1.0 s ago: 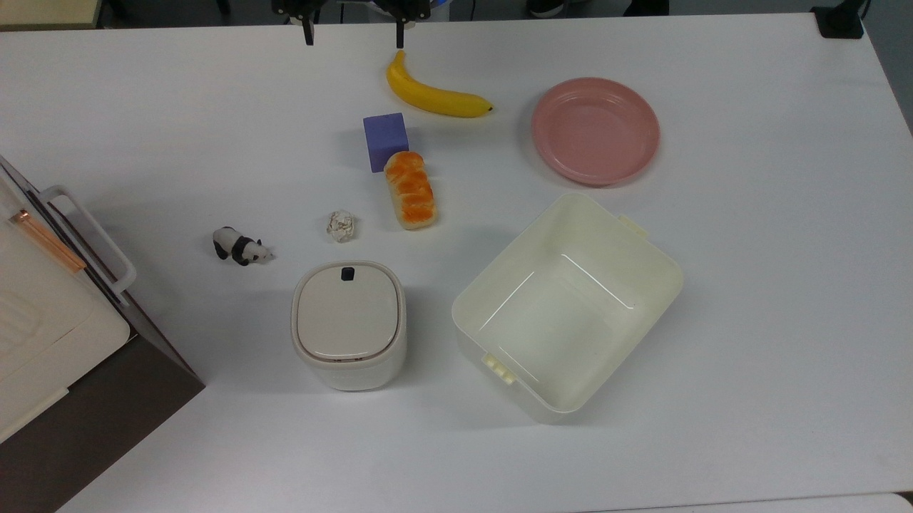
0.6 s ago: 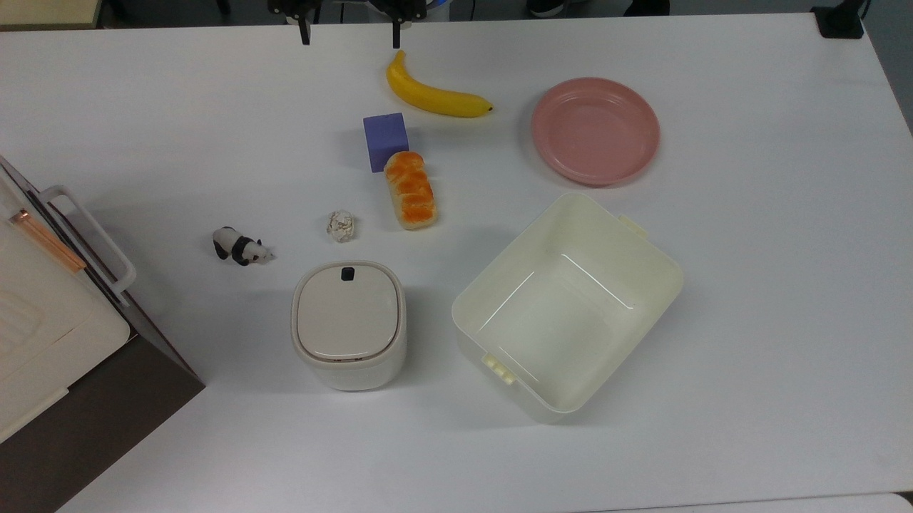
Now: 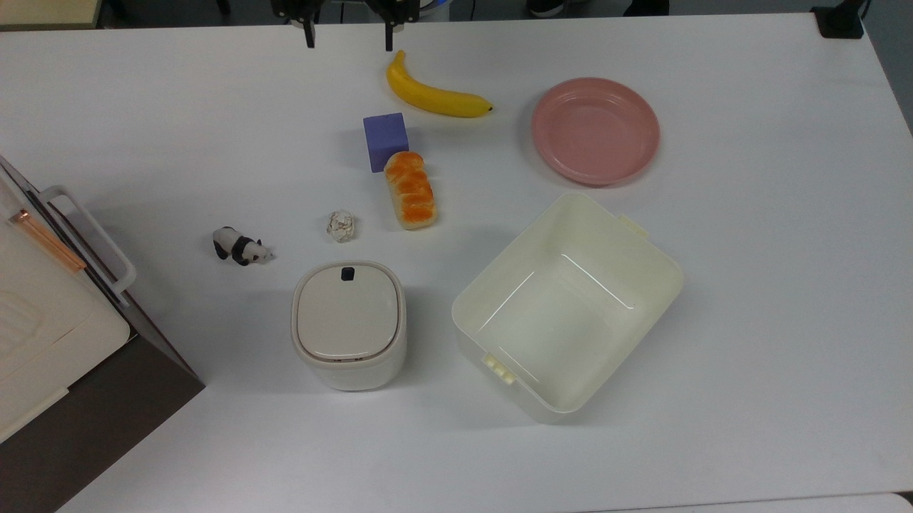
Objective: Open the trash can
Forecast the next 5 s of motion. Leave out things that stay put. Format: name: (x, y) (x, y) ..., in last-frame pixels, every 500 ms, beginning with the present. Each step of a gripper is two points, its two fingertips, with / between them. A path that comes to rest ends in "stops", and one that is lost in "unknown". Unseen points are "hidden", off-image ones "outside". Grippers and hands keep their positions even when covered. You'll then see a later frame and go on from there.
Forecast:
gripper: (316, 48)/(386, 50) (351, 55)/(353, 55) (352, 59)/(353, 59) (346, 129)/(347, 129) (338, 220)/(338, 220) (347, 272)/(348, 272) (355, 283)/(356, 283) (354, 282)/(354, 282) (346, 212)/(347, 212) (340, 90)/(342, 90) (325, 52)/(363, 53)

